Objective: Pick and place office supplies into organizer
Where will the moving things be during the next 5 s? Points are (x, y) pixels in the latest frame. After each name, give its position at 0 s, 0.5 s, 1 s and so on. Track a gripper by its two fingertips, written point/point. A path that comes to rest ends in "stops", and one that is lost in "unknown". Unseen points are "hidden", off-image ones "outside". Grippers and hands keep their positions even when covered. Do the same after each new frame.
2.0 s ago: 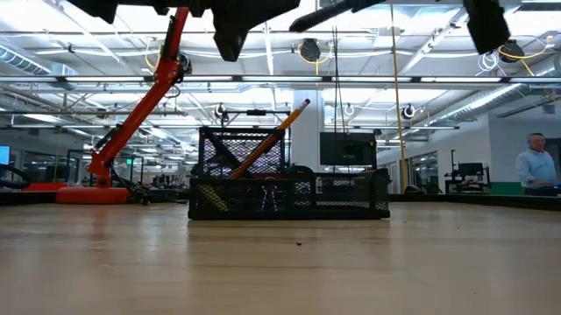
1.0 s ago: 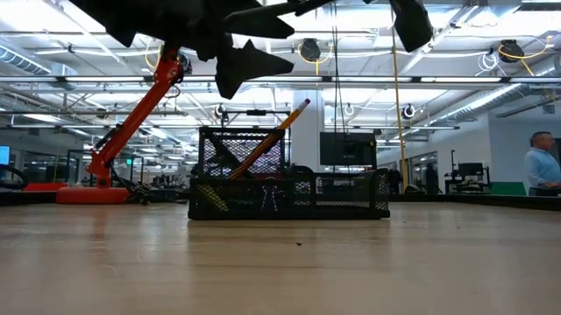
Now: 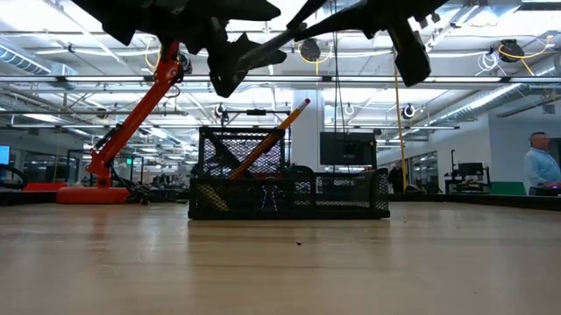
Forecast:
black pen: (272, 45) (262, 45) (252, 73) (254, 72) (257, 68) (268, 61) (265, 87) (260, 114) (260, 127) (262, 140) (264, 150)
black mesh desk organizer: (286, 180) (286, 180) (286, 180) (286, 180) (286, 180) (286, 180) (285, 180) (287, 180) (293, 180) (300, 180) (306, 180)
robot's left gripper: (287, 56)/(279, 15) (293, 58)/(287, 18) (289, 46)/(288, 42) (287, 49)/(286, 46) (286, 57)/(285, 54) (294, 42)/(294, 41) (285, 86)/(285, 86) (270, 109)/(271, 108) (270, 113)/(271, 113) (281, 140)/(282, 139) (282, 138)/(286, 134)
robot's right gripper: (303, 37)/(300, 33) (296, 38)/(294, 34) (296, 34)/(294, 30) (298, 26)/(297, 22) (307, 10)/(305, 5) outside outside outside/(368, 2) outside stops

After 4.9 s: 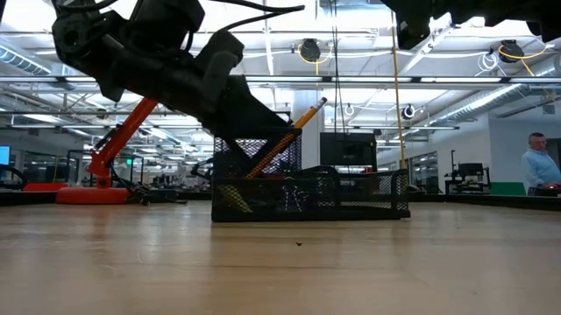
red-handled scissors: hidden hidden hidden hidden hidden hidden hidden (7, 168) (73, 84) (171, 53) (229, 40)
robot's left gripper: (281, 139)/(285, 136) (286, 112)/(290, 106) (267, 57)/(264, 44) (41, 127)/outside outside outside outside (6, 205)/(5, 205) (137, 88)/(135, 87) (235, 13)/(235, 12) outside

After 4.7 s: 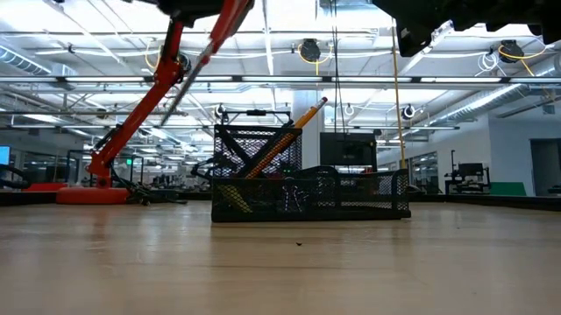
black pen: (264, 150) (264, 150) (264, 150) (264, 150) (260, 150) (252, 150) stops
red-handled scissors: (211, 47) (241, 36) (259, 54) (272, 94) (270, 120) (263, 134) stops
black mesh desk organizer: (306, 180) (306, 180) (306, 180) (306, 180) (300, 180) (288, 180) (288, 180) (288, 180) (288, 180) (286, 180) (281, 180)
robot's left gripper: outside outside (276, 14)/(276, 14) (294, 65)/(294, 65) (296, 92)/(296, 92) (293, 100)/(293, 100) (294, 84)/(297, 88) (292, 44)/(294, 45) (227, 152)/(226, 153) (246, 211)/(246, 211) (245, 213)/(245, 213)

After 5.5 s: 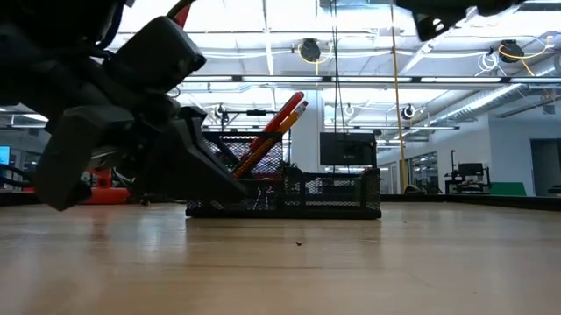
pink sticky note pad: hidden hidden hidden hidden hidden (554, 226) (537, 226) (509, 227) stops
robot's left gripper: (246, 199)/(246, 200) (241, 205)/(241, 207) (249, 196)/(249, 196) (267, 179)/(267, 181) (267, 162)/(266, 164) (267, 161)/(267, 163) (267, 163)/(267, 164) (268, 168)/(267, 168) (275, 165)/(274, 166) (340, 103)/(339, 103) (358, 82)/(357, 81)

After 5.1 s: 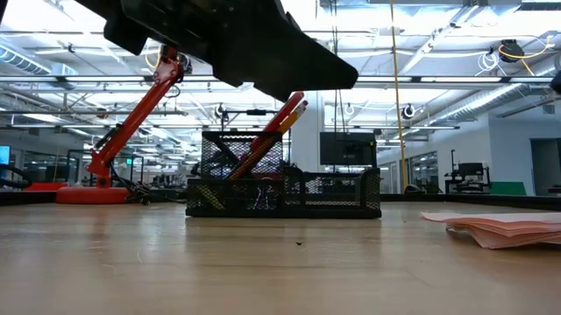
pink sticky note pad: (509, 227) (509, 227) (508, 227) (507, 227) (506, 227) (509, 228) (518, 229) (527, 229) (524, 228) (522, 228) (518, 227)
robot's left gripper: (357, 79)/(357, 79) (380, 20)/(380, 18) (469, 85)/(470, 84) (463, 97)/(465, 96) (443, 128)/(443, 128) (449, 125)/(461, 121) (479, 211)/(495, 219) (496, 206)/(515, 215) (517, 144)/(541, 150) (504, 171)/(523, 173) (499, 196)/(517, 199)
robot's right gripper: outside outside outside outside outside outside outside outside outside outside (545, 204)/(556, 232)

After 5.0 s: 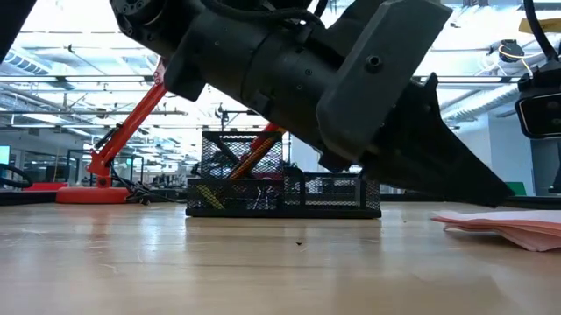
pink sticky note pad: (518, 227) (516, 228) (507, 226) (508, 216) (512, 213) (513, 213) (515, 220) (515, 219) (511, 225) (505, 233) (503, 233)
robot's left gripper: (499, 196)/(517, 199) (472, 235)/(483, 244) (460, 231)/(469, 240) (473, 237)/(484, 246) (473, 250)/(484, 259) (472, 256)/(483, 266) (472, 256)/(484, 265) (470, 253)/(482, 261) (475, 251)/(488, 260) (451, 175)/(461, 178) (476, 245)/(489, 254)
robot's right gripper: (545, 204)/(556, 232) (538, 205)/(547, 231) (537, 202)/(545, 228) (518, 187)/(524, 214) (508, 187)/(513, 213) (491, 156)/(493, 186) (516, 156)/(517, 188) (541, 182)/(541, 213) (543, 176)/(542, 211) (544, 181)/(543, 215) (539, 184)/(539, 216)

